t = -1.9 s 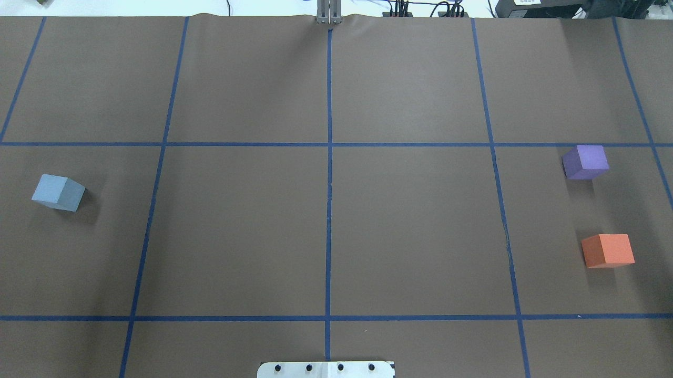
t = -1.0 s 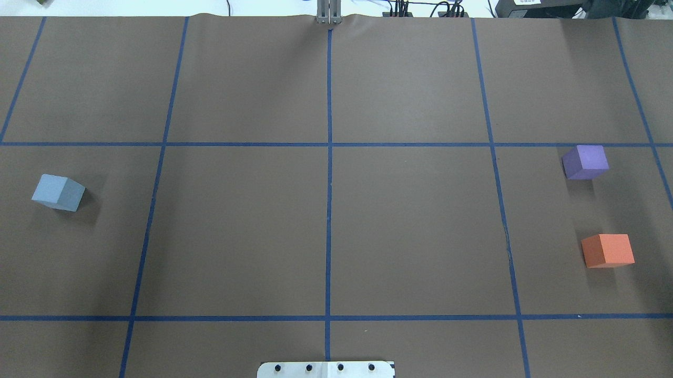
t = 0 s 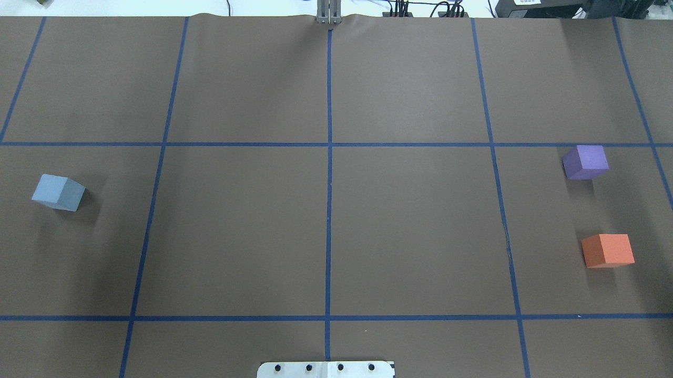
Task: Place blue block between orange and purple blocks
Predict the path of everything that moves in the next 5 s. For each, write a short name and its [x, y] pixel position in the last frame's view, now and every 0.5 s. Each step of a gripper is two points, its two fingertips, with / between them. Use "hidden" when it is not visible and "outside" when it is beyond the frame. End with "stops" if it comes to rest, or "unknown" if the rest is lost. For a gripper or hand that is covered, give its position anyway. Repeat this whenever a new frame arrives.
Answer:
light blue block: [59, 192] [59, 192] [59, 192] [59, 192] [76, 185] [136, 178] [227, 183] [289, 197] [328, 206] stops
robot's left gripper: outside outside/[31, 186] [24, 191]/[60, 199] [35, 200]/[71, 208] [56, 198]/[78, 203] [115, 180]/[136, 181] [213, 191]/[234, 188] [288, 209]/[311, 206] [321, 217]/[344, 214] [311, 212]/[346, 208] [277, 186]/[320, 184]

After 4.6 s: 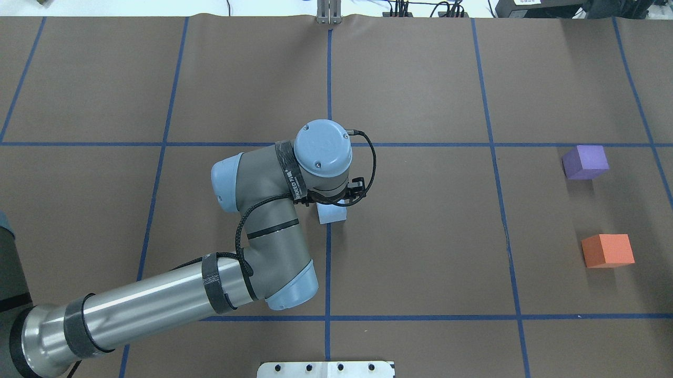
light blue block: [331, 205] [331, 205] [331, 205] [331, 205] [331, 205] [331, 205] [331, 205] [331, 205] [331, 205] [345, 199] [371, 188]
robot's left gripper: [308, 207]/[347, 203] [251, 178]/[297, 176] [147, 156]/[199, 162] [17, 127]/[66, 147] outside outside outside stops
robot's right gripper: outside outside outside [561, 154]/[594, 150] [449, 157]/[490, 155] [368, 179]/[412, 176] [319, 188]/[362, 184] [308, 198]/[349, 193] [311, 206]/[349, 200] [318, 209]/[351, 204] [321, 208]/[345, 204]

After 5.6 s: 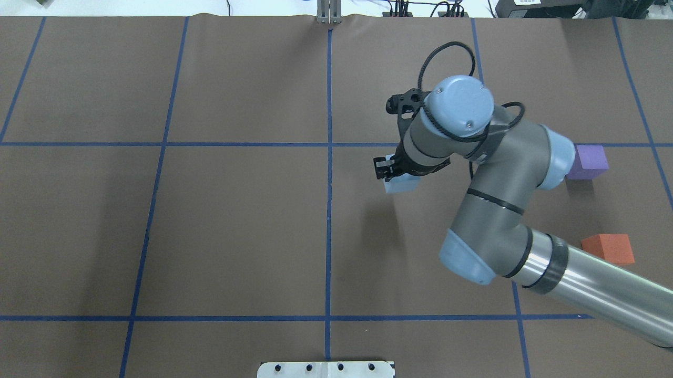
light blue block: [401, 174] [518, 165] [593, 178] [607, 191] [600, 199] [596, 204] stops
robot's right gripper: [386, 178]/[410, 175] [501, 166]/[526, 162] [585, 188]/[610, 185] [591, 191]/[614, 192] [583, 199]/[606, 199] [578, 207]/[601, 206] [577, 204]/[614, 202] [623, 193]/[660, 189] outside outside outside

